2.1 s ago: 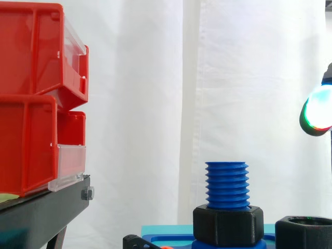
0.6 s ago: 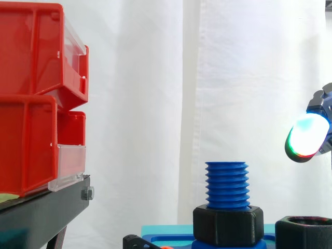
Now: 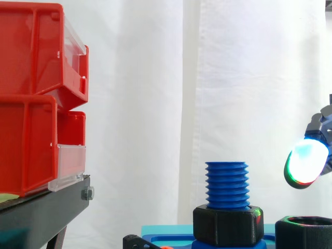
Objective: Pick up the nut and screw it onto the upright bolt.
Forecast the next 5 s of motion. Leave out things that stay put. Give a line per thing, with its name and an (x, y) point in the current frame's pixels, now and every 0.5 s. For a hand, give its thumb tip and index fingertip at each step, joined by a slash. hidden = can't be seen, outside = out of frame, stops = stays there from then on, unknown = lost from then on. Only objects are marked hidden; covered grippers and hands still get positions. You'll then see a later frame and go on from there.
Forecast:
robot hand with glowing fingertips: (331, 163)/(299, 181) (331, 169)/(299, 185) (331, 162)/(292, 176) (331, 158)/(290, 170) (331, 159)/(291, 171) (331, 163)/(292, 175) (331, 163)/(292, 176) (331, 163)/(291, 175) (331, 160)/(286, 170) (331, 159)/(287, 167) (331, 166)/(291, 175)

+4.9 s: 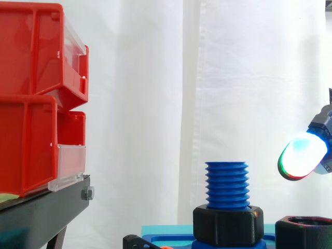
black hex nut: (310, 236) (310, 236) (310, 236) (310, 236) (310, 236) (310, 236) (310, 235) (308, 233) (307, 219) (308, 160) (283, 102)
robot hand with glowing fingertips: (331, 163)/(292, 173) (331, 174)/(291, 184) (331, 189)/(293, 199) (331, 200)/(285, 207) (331, 211)/(274, 215) (331, 220)/(268, 223) (331, 226)/(270, 232) (331, 225)/(272, 231) (331, 210)/(273, 222) (331, 147)/(271, 173) (310, 89)/(244, 122)

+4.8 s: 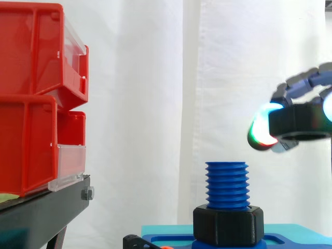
black hex nut: (301, 122) (257, 72) (236, 104) (232, 124) (228, 143) (227, 147) (228, 149) (229, 152) stops
robot hand with glowing fingertips: (326, 109)/(262, 142) (286, 60)/(218, 92) (263, 95)/(196, 117) (260, 119)/(192, 135) (257, 143)/(189, 153) (255, 147)/(188, 157) (257, 147)/(187, 157) (259, 149)/(187, 160) (260, 151)/(188, 163) (260, 152)/(191, 168) (259, 151)/(192, 172)

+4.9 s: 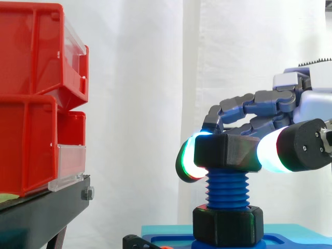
black hex nut: (228, 153) (227, 154) (226, 156) (226, 158) (226, 158) (226, 158) (228, 159) (230, 161) (230, 163) stops
robot hand with glowing fingertips: (259, 152)/(193, 172) (259, 148)/(186, 173) (259, 144)/(179, 173) (258, 130)/(172, 171) (250, 72)/(168, 161) (245, 26)/(167, 154) (247, 45)/(171, 159) (248, 64)/(187, 166) (250, 77)/(211, 169) (252, 88)/(236, 171) (246, 47)/(189, 134)

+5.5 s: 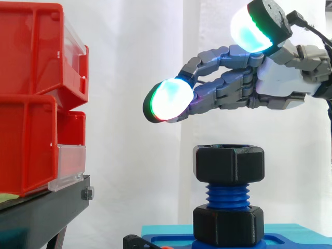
robot hand with glowing fingertips: (236, 31)/(159, 116) (244, 34)/(159, 133) (240, 51)/(165, 150) (237, 67)/(170, 167) (236, 79)/(185, 175) (238, 85)/(209, 174) (238, 68)/(208, 156) (236, 35)/(187, 127) (235, 30)/(155, 128) (250, 64)/(155, 160) (253, 73)/(160, 167)

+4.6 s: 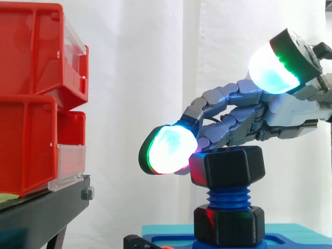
black hex nut: (227, 167) (229, 167) (232, 173) (226, 175) stops
robot hand with glowing fingertips: (254, 72)/(157, 167) (253, 73)/(161, 168) (254, 69)/(187, 169) (261, 83)/(232, 166) (259, 36)/(229, 130) (241, 16)/(156, 102) (252, 48)/(159, 143) (255, 53)/(157, 148) (252, 57)/(158, 148) (250, 67)/(159, 156) (247, 71)/(158, 160)

